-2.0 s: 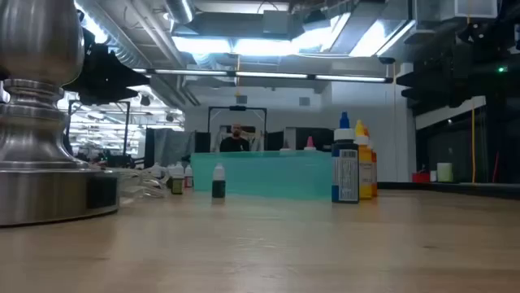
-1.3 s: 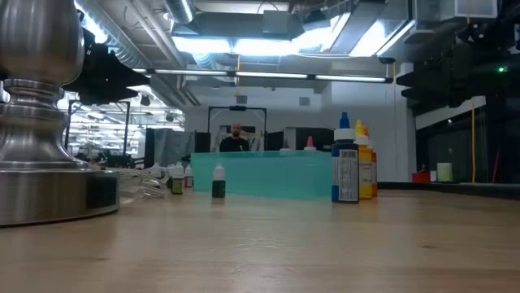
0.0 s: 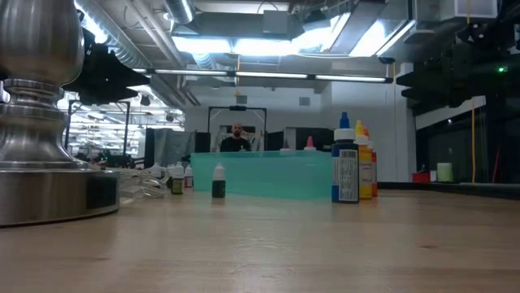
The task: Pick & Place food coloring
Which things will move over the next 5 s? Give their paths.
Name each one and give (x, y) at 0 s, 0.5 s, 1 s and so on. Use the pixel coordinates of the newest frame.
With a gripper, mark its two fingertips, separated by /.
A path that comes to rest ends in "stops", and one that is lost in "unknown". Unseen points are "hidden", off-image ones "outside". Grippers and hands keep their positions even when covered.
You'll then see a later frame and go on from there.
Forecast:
robot's right gripper: (399, 85)/(405, 98) (399, 85)/(405, 98) (399, 85)/(405, 98) (399, 85)/(405, 98) (399, 85)/(405, 98) (399, 84)/(405, 98) (405, 55)/(413, 70) (413, 3)/(436, 16) outside outside (347, 47)/(370, 51)

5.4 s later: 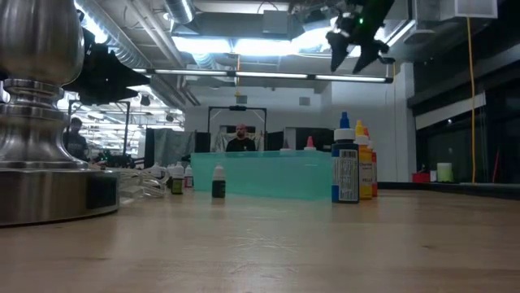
robot's right gripper: (337, 79)/(360, 82) (344, 119)/(371, 123) (343, 151)/(372, 154) (341, 169)/(370, 171) (349, 184)/(379, 185) (345, 182)/(374, 185) (352, 184)/(372, 185) (356, 184)/(368, 185) (360, 184)/(364, 184) (359, 163)/(363, 163) (341, 121)/(344, 122)

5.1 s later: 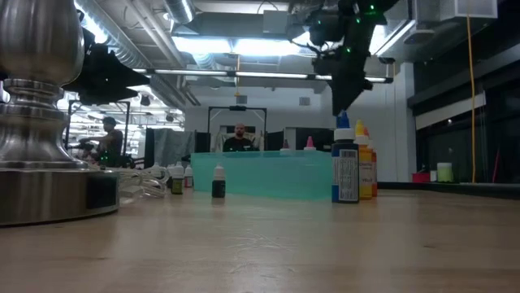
small dark dropper bottle: (340, 117) (317, 110) (298, 130) (290, 154) (293, 176) (293, 182) stops
robot's right gripper: (336, 116)/(339, 117) (311, 108)/(312, 110) (292, 128)/(293, 129) (283, 155)/(284, 155) (286, 172)/(287, 172) (288, 173)/(289, 173) (289, 173)/(290, 172) (287, 155)/(289, 155) (289, 136)/(295, 138) (309, 116)/(326, 118) (324, 122)/(345, 124)

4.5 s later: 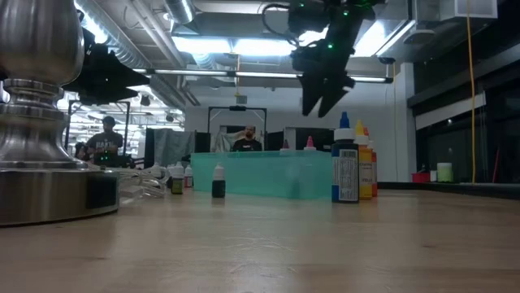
small dark dropper bottle: hidden hidden hidden hidden hidden hidden hidden hidden hidden (344, 118) (330, 121)
robot's right gripper: (309, 116)/(326, 118) (324, 122)/(345, 124) (328, 149)/(351, 151) (332, 169)/(355, 171) (332, 181)/(355, 182) (339, 182)/(354, 183) (343, 182)/(349, 182) (345, 176)/(349, 176) (359, 144)/(362, 145) (345, 118)/(347, 119) (312, 93)/(314, 94)

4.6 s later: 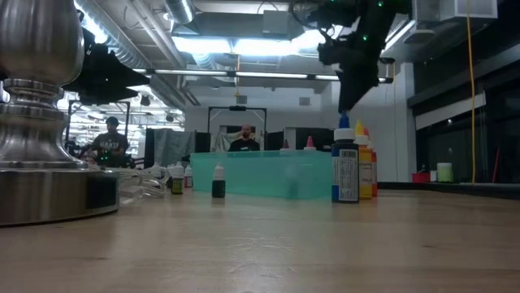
small dark dropper bottle: (344, 118) (326, 122) (308, 126) (301, 133) (301, 144) (300, 160) (300, 176) (300, 181) stops
robot's right gripper: (342, 113)/(343, 114) (305, 90)/(306, 92) (302, 115)/(302, 117) (296, 125)/(298, 126) (296, 136)/(298, 137) (299, 149)/(302, 150) (292, 166)/(296, 166) (294, 173)/(299, 173) (292, 168)/(300, 169) (281, 122)/(284, 125) (276, 82)/(271, 88)

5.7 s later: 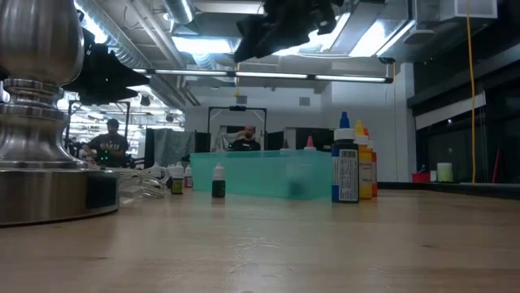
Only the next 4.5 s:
small dark green dropper bottle: (219, 181) (219, 181) (219, 181) (219, 181) (222, 174) (225, 166) (227, 132) (241, 108) (266, 102) (286, 116)
robot's right gripper: (255, 54)/(236, 60) (230, 108)/(212, 109) (225, 168)/(210, 163) (223, 177)/(208, 171) (221, 176)/(210, 172) (222, 170)/(219, 169) (228, 125)/(226, 125) (240, 103)/(240, 105) (261, 90)/(264, 91) (287, 113)/(292, 114)

